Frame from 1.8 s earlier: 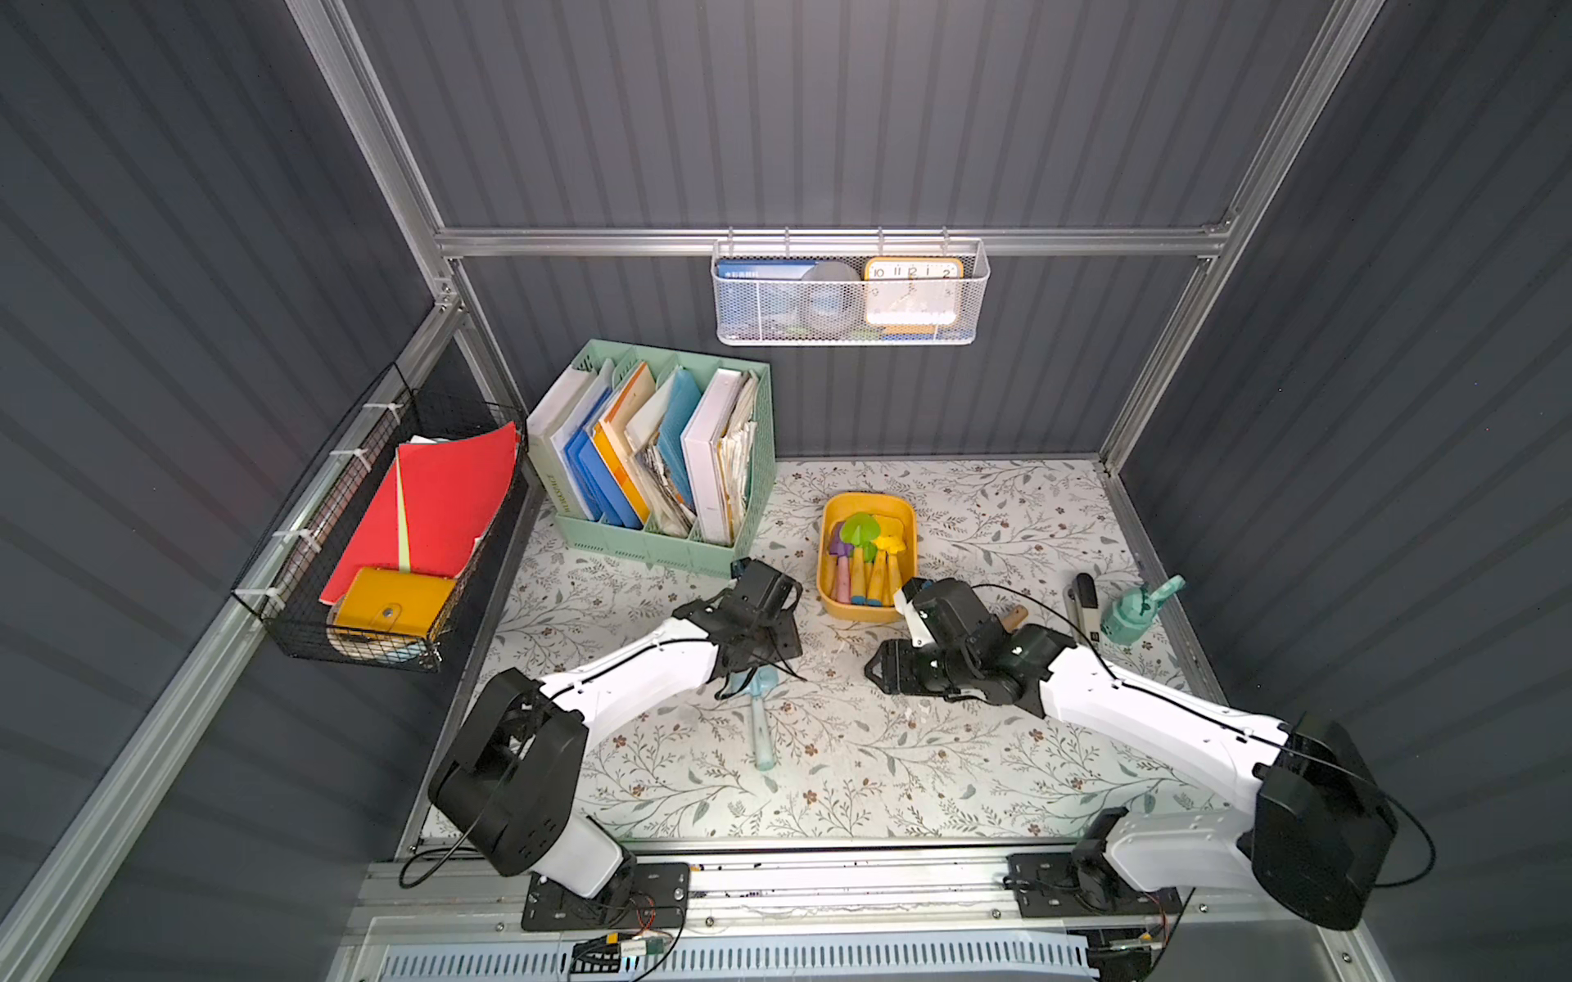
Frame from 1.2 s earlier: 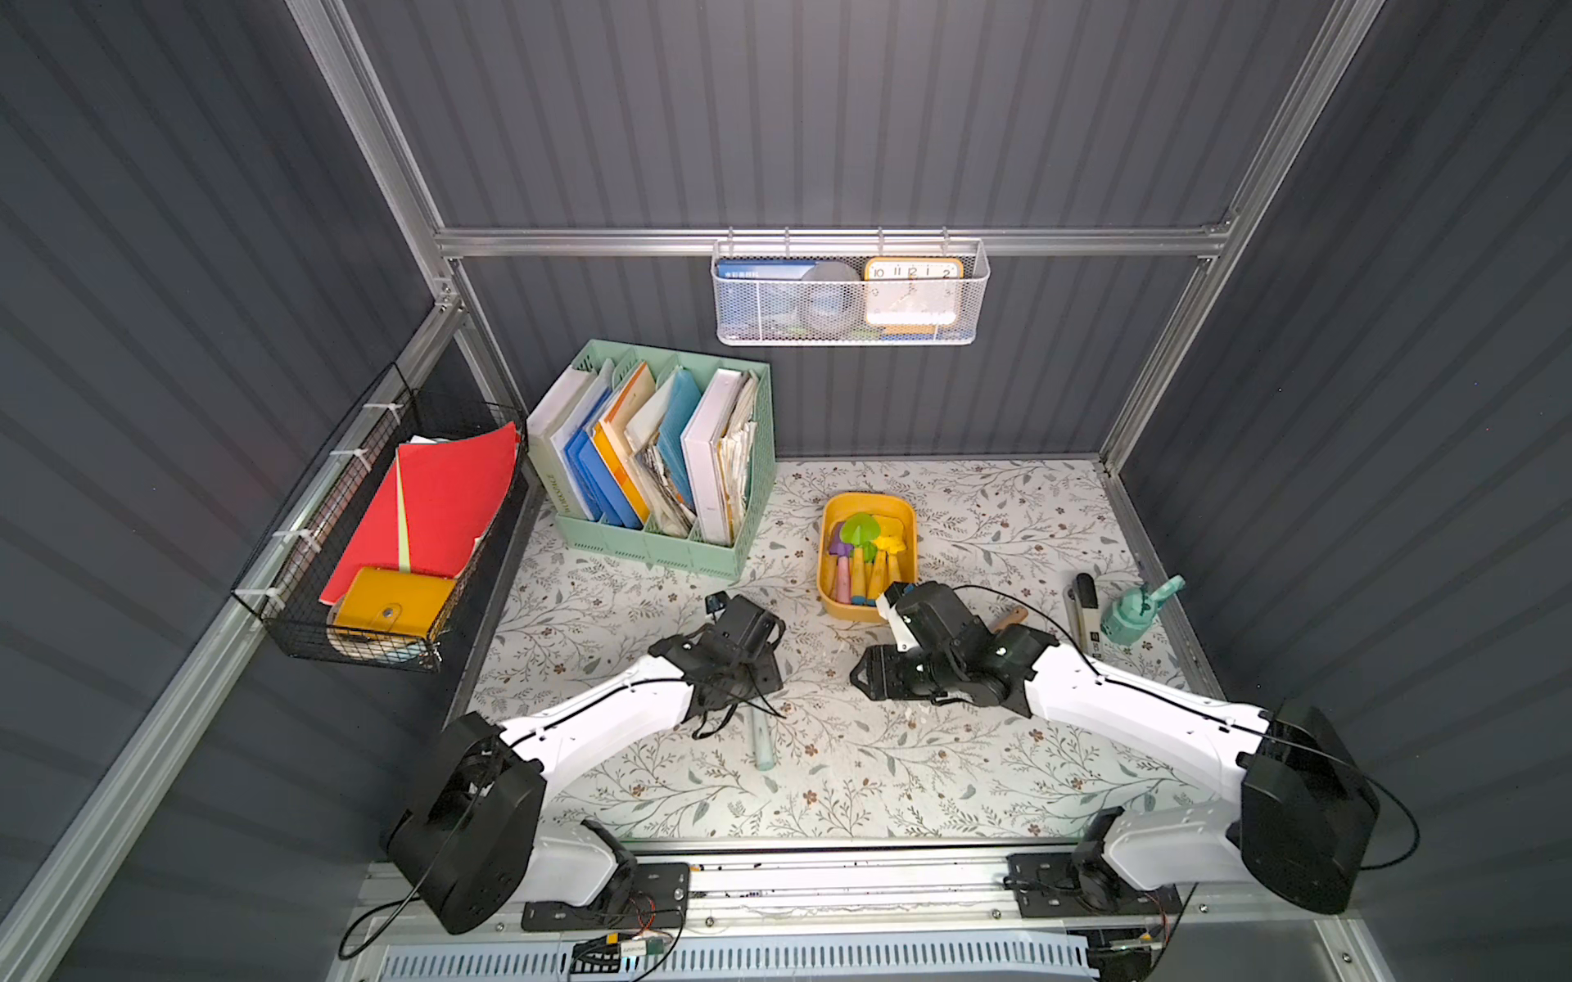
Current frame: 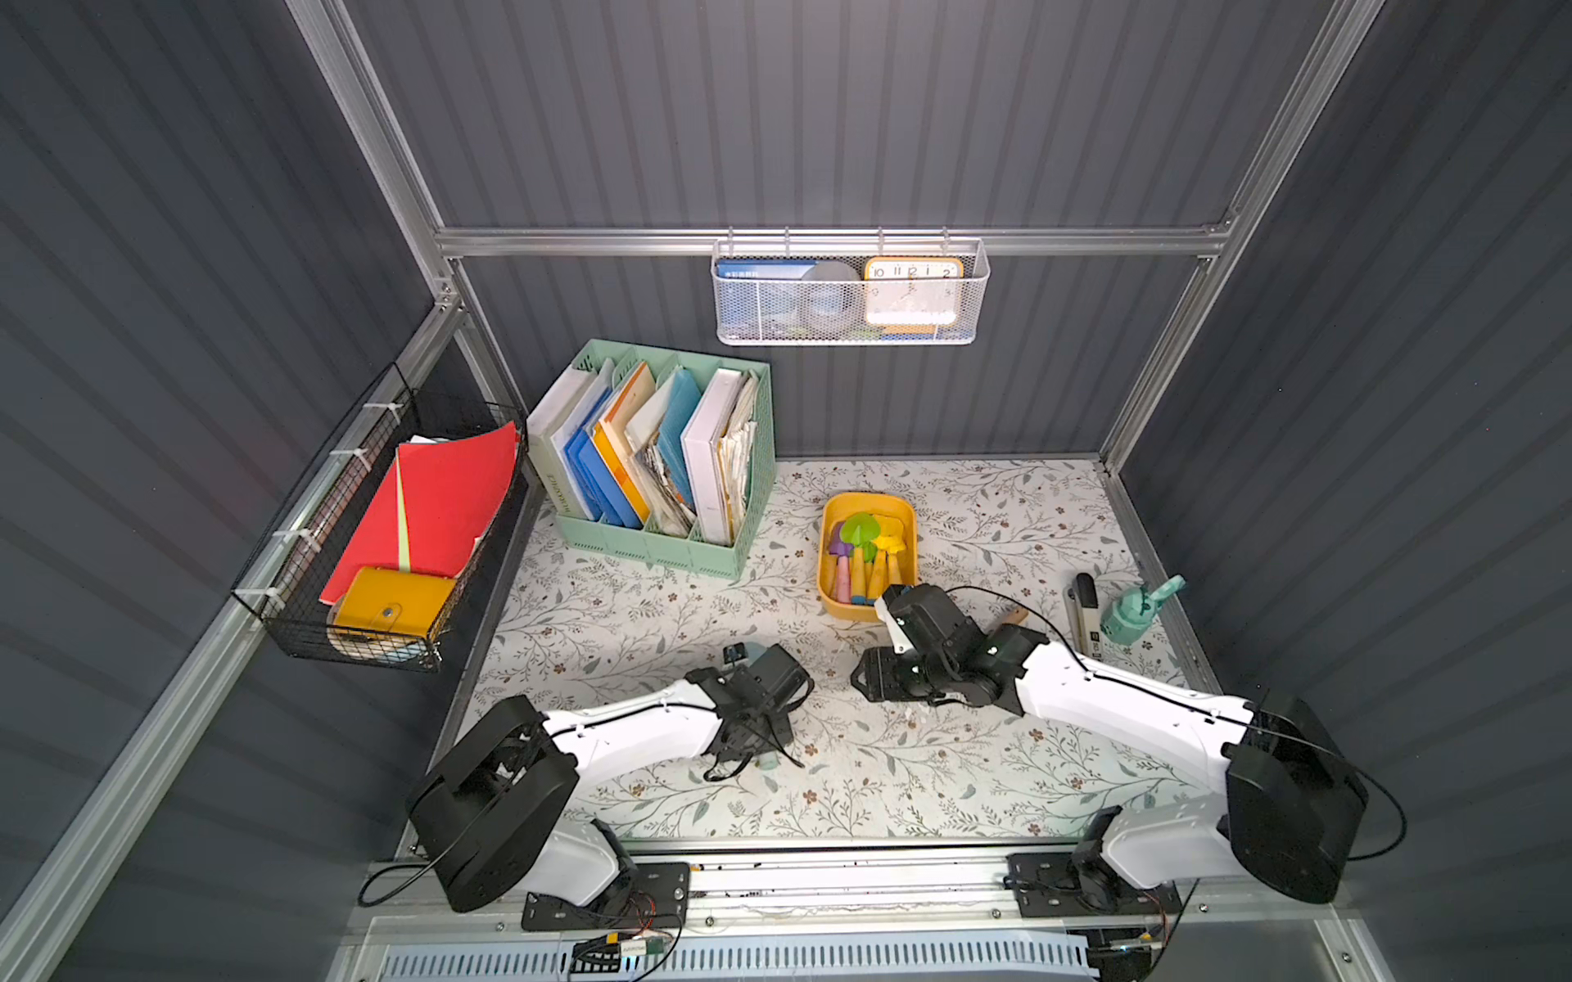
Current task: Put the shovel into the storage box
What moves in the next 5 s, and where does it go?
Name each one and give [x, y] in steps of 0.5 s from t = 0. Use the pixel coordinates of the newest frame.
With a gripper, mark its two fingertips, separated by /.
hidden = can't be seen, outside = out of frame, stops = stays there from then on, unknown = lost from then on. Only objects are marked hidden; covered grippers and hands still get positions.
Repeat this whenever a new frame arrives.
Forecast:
light blue shovel: [761, 702] [774, 682] hidden hidden hidden hidden [873, 553] stops
robot's left gripper: [759, 736]/[773, 732] [773, 720]/[787, 716] [818, 667]/[832, 664] [835, 639]/[848, 638] [847, 593]/[861, 590] [873, 563]/[885, 558] [877, 559]/[888, 553] [876, 569]/[888, 562] [870, 555]/[893, 545] [856, 558]/[886, 549] [824, 598]/[857, 591]
robot's right gripper: [853, 680]/[880, 678] [868, 670]/[896, 670] [909, 658]/[937, 663] [926, 661]/[954, 668] [927, 658]/[955, 666] [930, 655]/[958, 663] [934, 657]/[962, 665] [935, 658]/[964, 666] [934, 659]/[963, 667] [938, 644]/[972, 653] [976, 617]/[1015, 634]

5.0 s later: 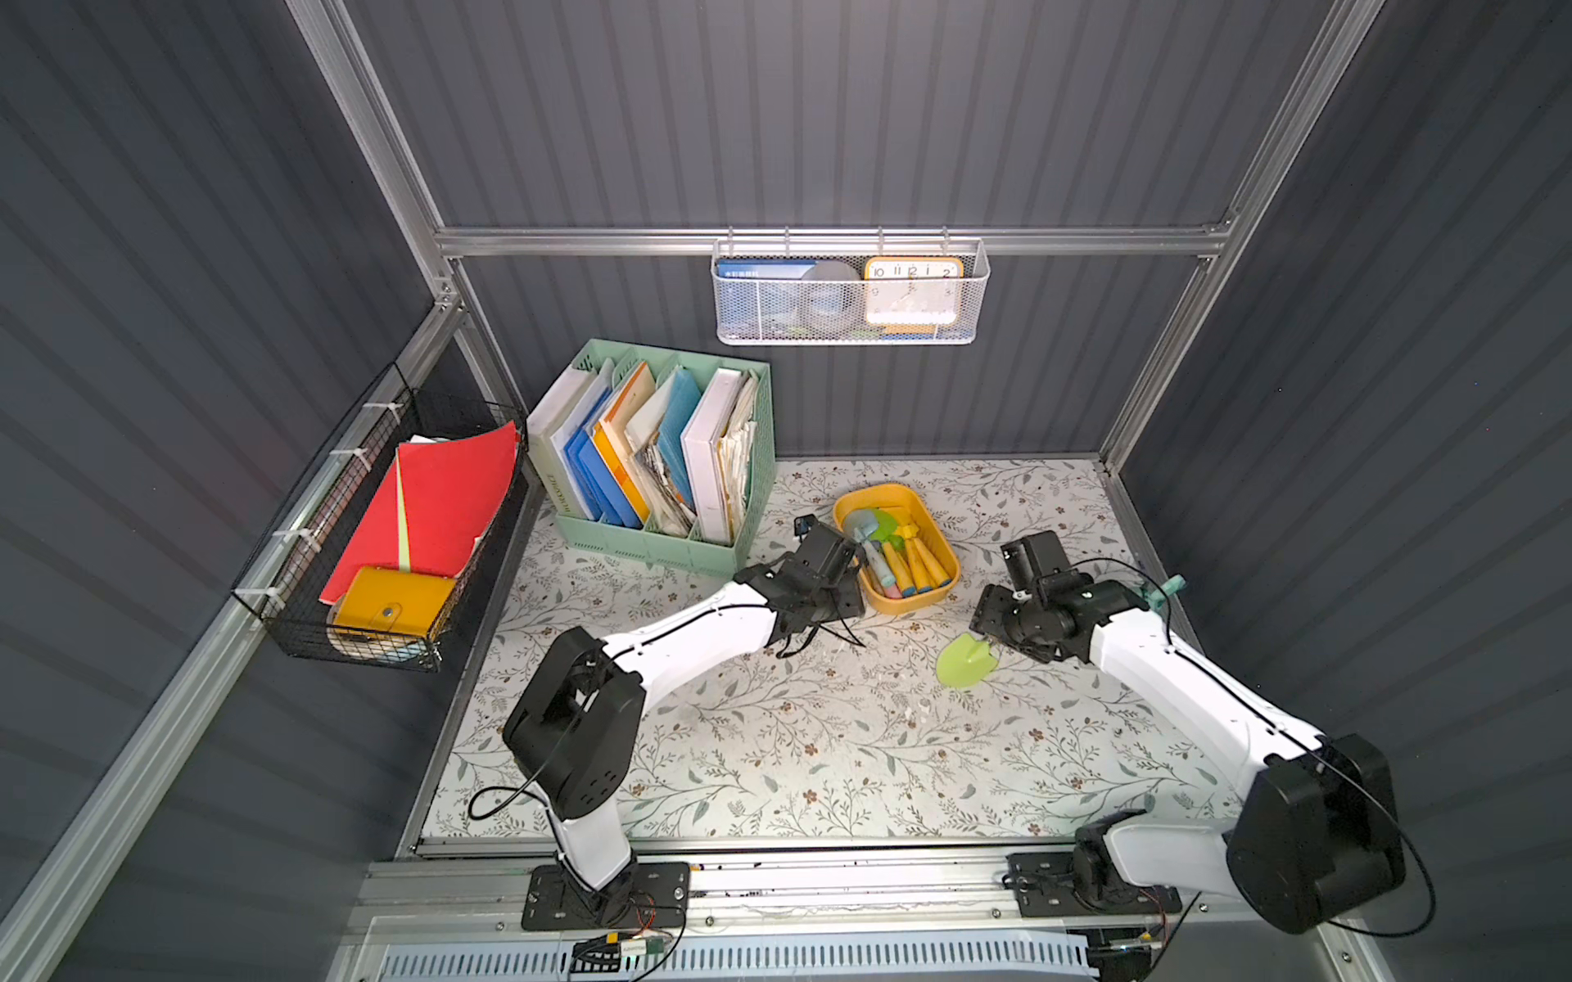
green shovel with wooden handle: [980, 651] [980, 651] [980, 651] [980, 653] [987, 660] [989, 666] [988, 658] [974, 627] [946, 592] [917, 589] [908, 589]
robot's left gripper: [824, 598]/[857, 591] [802, 622]/[837, 615] [799, 630]/[833, 622] [800, 634]/[834, 625] [804, 636]/[837, 627] [806, 638]/[839, 629] [808, 638]/[841, 629] [808, 639]/[840, 631] [842, 589]/[864, 585] [883, 589]/[894, 594] [904, 601]/[910, 607]
robot's right gripper: [976, 617]/[1015, 634] [979, 594]/[1013, 613] [974, 578]/[1004, 597] [979, 603]/[1009, 621] [984, 637]/[1016, 657] [974, 671]/[1007, 689] [983, 701]/[1004, 708] [978, 679]/[992, 684] [928, 629]/[935, 632] [905, 626]/[908, 626] [896, 627]/[898, 627]

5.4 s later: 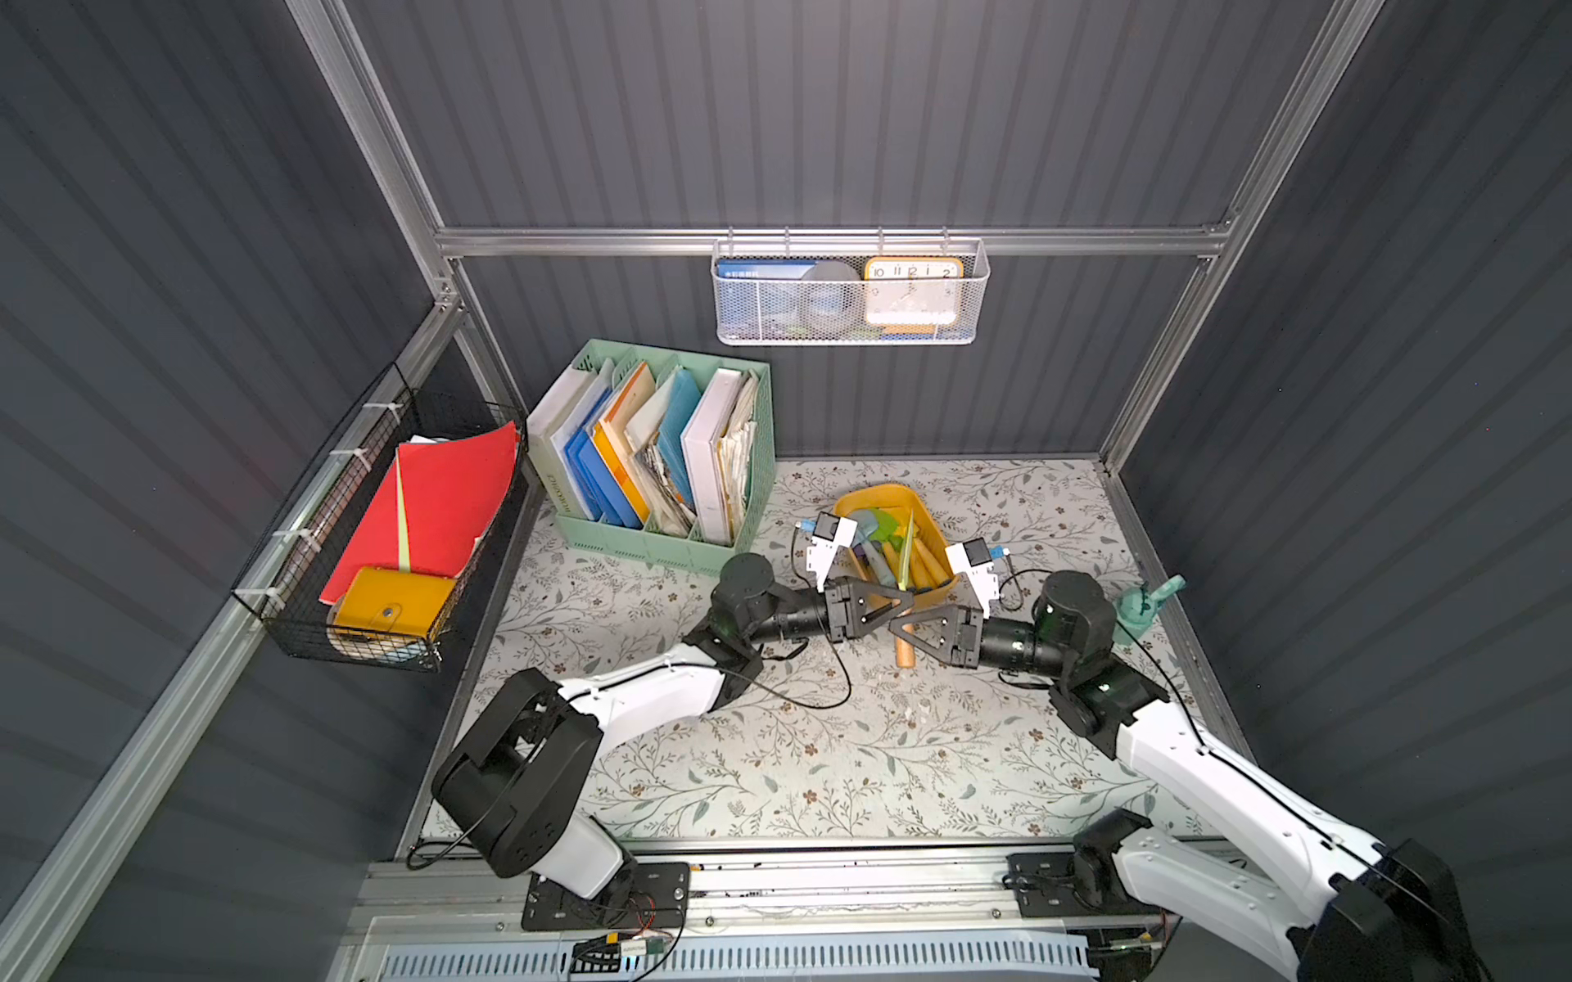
green shovel with wooden handle: [904, 589] [908, 552] [889, 517] [890, 515] [893, 533] stops
robot's left gripper: [909, 601]/[912, 604] [909, 573]/[916, 573] [885, 528]/[895, 524] [884, 520]/[895, 515] [894, 539]/[905, 534] [895, 542]/[909, 536] [891, 542]/[908, 534] [822, 537]/[875, 525] [664, 555]/[722, 536] [559, 593]/[615, 566] [568, 598]/[622, 573]
robot's right gripper: [891, 628]/[893, 627] [912, 629]/[925, 632] [962, 641]/[983, 650] [976, 660]/[998, 673] [975, 665]/[997, 678] [976, 664]/[997, 678] [972, 663]/[993, 677] [956, 610]/[986, 624] [975, 566]/[1034, 585] [1015, 579]/[1079, 593] [1031, 601]/[1093, 614]

